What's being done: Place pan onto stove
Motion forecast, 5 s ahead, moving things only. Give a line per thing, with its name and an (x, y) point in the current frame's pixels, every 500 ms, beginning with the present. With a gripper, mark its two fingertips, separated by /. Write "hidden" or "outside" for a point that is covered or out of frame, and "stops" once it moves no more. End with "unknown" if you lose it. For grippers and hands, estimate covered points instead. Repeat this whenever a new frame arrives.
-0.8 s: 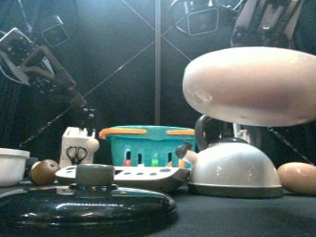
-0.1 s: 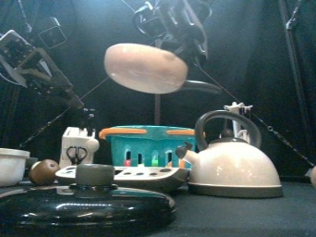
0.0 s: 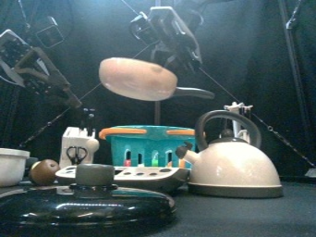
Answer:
peach frying pan with gray handle: (142, 80) (134, 110) (133, 140) (128, 142) (124, 144) (124, 146) (123, 149) (123, 152) stops
left gripper: (81, 104)/(78, 107) (72, 100)/(68, 103) (68, 106)/(65, 109) (67, 109)/(63, 112) (66, 111)/(62, 114) (66, 112)/(62, 115) (65, 112)/(61, 115) (65, 113)/(61, 116) stops
right gripper: (161, 82)/(165, 84) (151, 107)/(155, 109) (149, 138)/(153, 139) (144, 140)/(148, 141) (140, 142)/(144, 143) (139, 144)/(143, 145) (138, 146)/(142, 147) (137, 148)/(141, 149) (137, 149)/(142, 150) (134, 149)/(144, 150) (132, 149)/(146, 150)

